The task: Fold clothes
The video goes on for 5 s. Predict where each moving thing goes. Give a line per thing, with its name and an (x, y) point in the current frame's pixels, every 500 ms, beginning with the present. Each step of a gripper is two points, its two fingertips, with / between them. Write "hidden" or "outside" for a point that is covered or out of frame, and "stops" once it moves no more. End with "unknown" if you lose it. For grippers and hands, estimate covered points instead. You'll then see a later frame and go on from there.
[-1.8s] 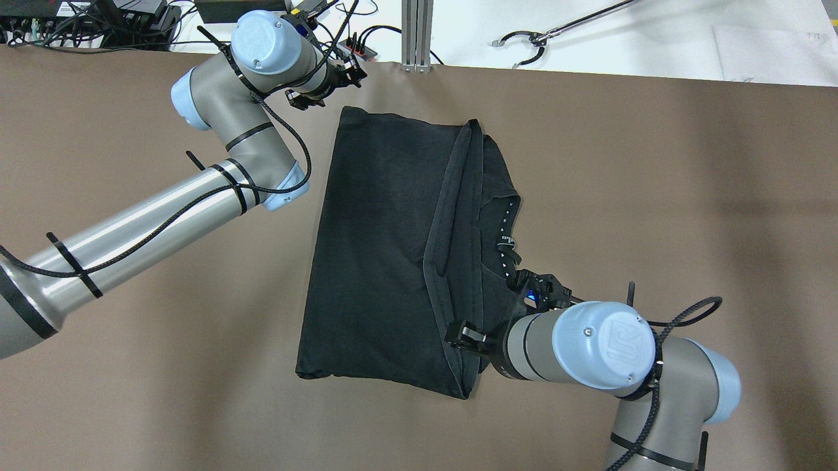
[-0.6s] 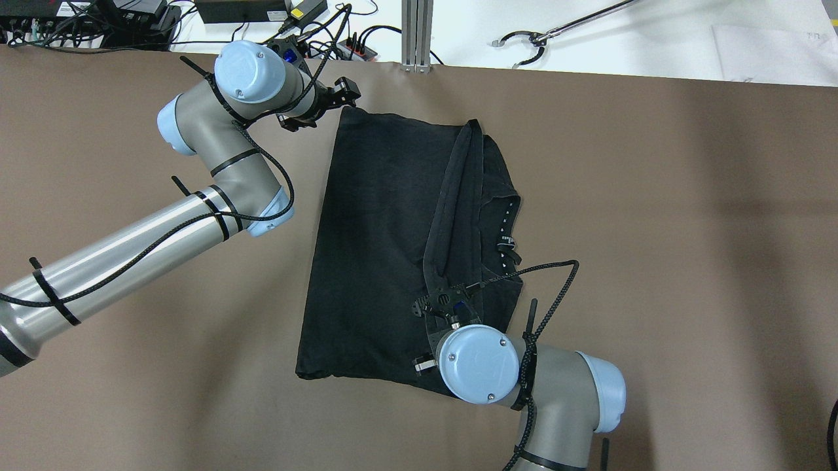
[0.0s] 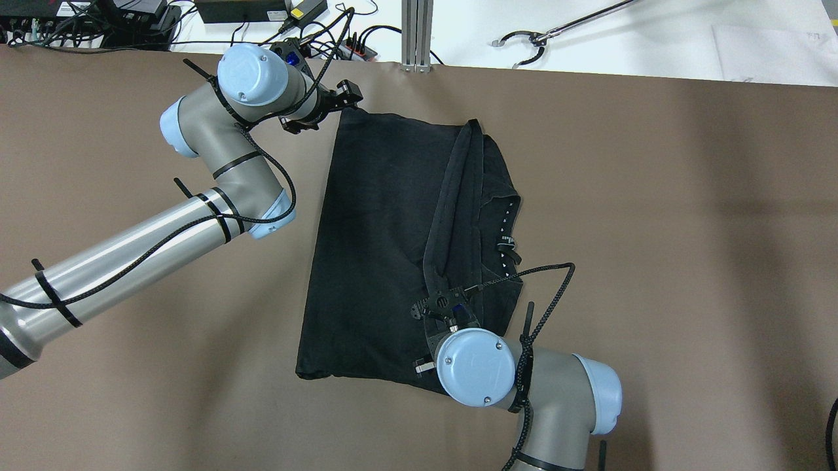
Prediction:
black garment: (406, 251) (407, 252) (421, 262) (427, 269) (431, 277) stops
robot's left gripper: (319, 125)/(355, 107) (319, 125)/(355, 106) (319, 126)/(355, 106) (324, 130)/(359, 108) (332, 139)/(367, 117) (331, 140)/(365, 118) (329, 141)/(363, 120) (331, 140)/(366, 118) (328, 139)/(363, 116) stops
robot's right gripper: (446, 361)/(457, 357) (473, 349)/(473, 349) (508, 377)/(508, 377) (516, 393)/(523, 392) (495, 310)/(537, 301) (465, 257)/(507, 249) (511, 235)/(552, 222) (522, 237)/(565, 229) (489, 280)/(531, 299) (482, 355)/(512, 382) (490, 380)/(516, 404)

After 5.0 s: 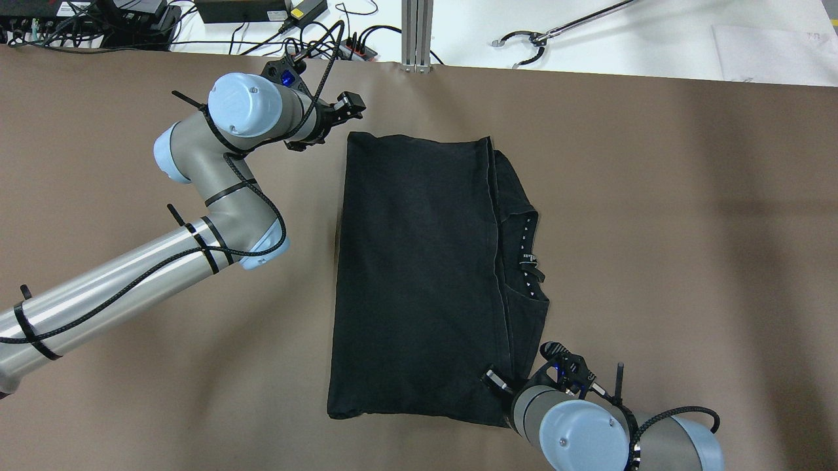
black garment: (431, 277) (431, 277) (431, 277) (432, 279) (434, 284) (433, 288) (432, 292) stops
robot's left gripper: (324, 138)/(359, 115) (326, 138)/(361, 115) (328, 140)/(363, 117) (329, 140)/(364, 117) (331, 139)/(366, 117) (331, 183)/(366, 158) (309, 316)/(343, 291) (312, 388)/(340, 367) (315, 412)/(337, 395) (320, 416)/(335, 405) (320, 424)/(321, 423)
robot's right gripper: (490, 380)/(516, 404) (499, 386)/(519, 405) (503, 389)/(519, 404) (508, 397)/(511, 400) (505, 396)/(506, 397) (508, 401)/(509, 402) (501, 409)/(503, 411) stops

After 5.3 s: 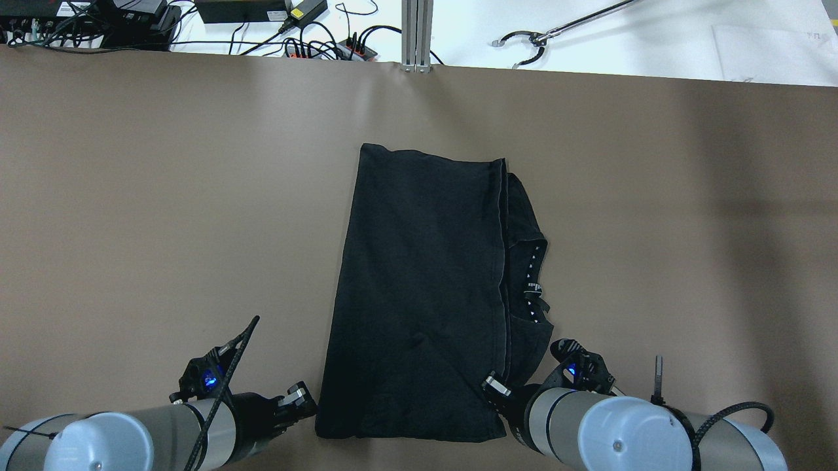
black garment: (433, 300) (433, 300) (433, 300) (433, 300) (432, 305) (432, 292) (435, 251) (434, 229) (436, 216) (439, 211) (442, 205)
robot's left gripper: (315, 407)/(315, 407) (308, 397)/(319, 389) (307, 425)/(330, 408) (322, 424)/(330, 418) (320, 426)/(321, 426) (333, 344)/(333, 343) (351, 220)/(352, 219) (366, 156)/(367, 155) (348, 135)/(364, 121) (338, 139)/(370, 112) (338, 139)/(370, 112)
robot's right gripper: (494, 403)/(496, 404) (495, 402)/(497, 404) (495, 403)/(496, 404) (496, 403)/(497, 404) (496, 402)/(498, 403) (499, 357)/(500, 359) (496, 267)/(498, 268) (499, 199)/(500, 200) (500, 146)/(510, 156) (491, 132)/(522, 161) (491, 132)/(522, 161)

